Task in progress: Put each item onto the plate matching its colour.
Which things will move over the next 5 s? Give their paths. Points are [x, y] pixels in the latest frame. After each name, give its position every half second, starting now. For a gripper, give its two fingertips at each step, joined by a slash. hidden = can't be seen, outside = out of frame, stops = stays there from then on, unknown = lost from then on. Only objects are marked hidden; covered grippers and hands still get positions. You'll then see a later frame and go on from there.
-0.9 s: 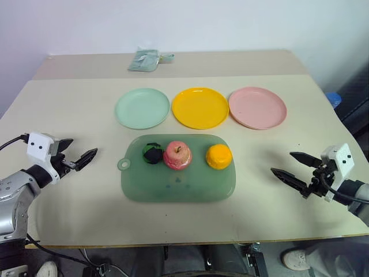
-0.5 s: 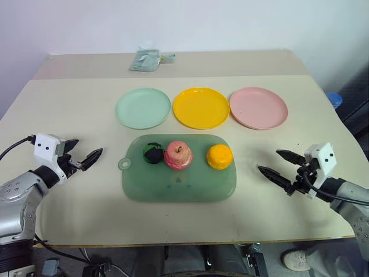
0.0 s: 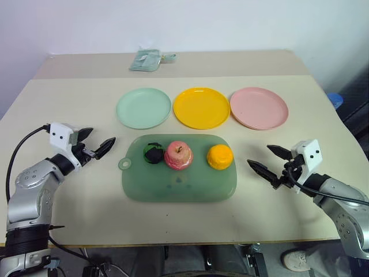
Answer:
dark green round fruit: [153, 153] [153, 153] [139, 128] [132, 100] [134, 96] [137, 92] [136, 91] [133, 92] stops
pink-red apple: [178, 155] [178, 155] [179, 155] [180, 155] [179, 155] [178, 154] [202, 136] [246, 116] [254, 112] stops
yellow-orange citrus fruit: [219, 156] [219, 156] [220, 156] [221, 156] [220, 156] [219, 156] [218, 156] [217, 155] [215, 155] [211, 120] [204, 103]
left gripper: [93, 128]/[115, 137] [136, 141]/[146, 163] [128, 120]/[140, 134] [126, 96]/[142, 104] [127, 118]/[141, 133] [128, 141]/[139, 161] [136, 155]/[147, 179] [145, 165]/[155, 191] [150, 162]/[159, 189] [144, 162]/[155, 187] [126, 153]/[142, 173]
right gripper: [267, 145]/[247, 160] [248, 156]/[232, 177] [237, 149]/[220, 171] [221, 139]/[203, 163] [204, 139]/[188, 161] [187, 140]/[173, 159] [206, 124]/[189, 138] [246, 104]/[225, 111] [221, 143]/[208, 163] [220, 113]/[199, 127] [221, 105]/[204, 115]

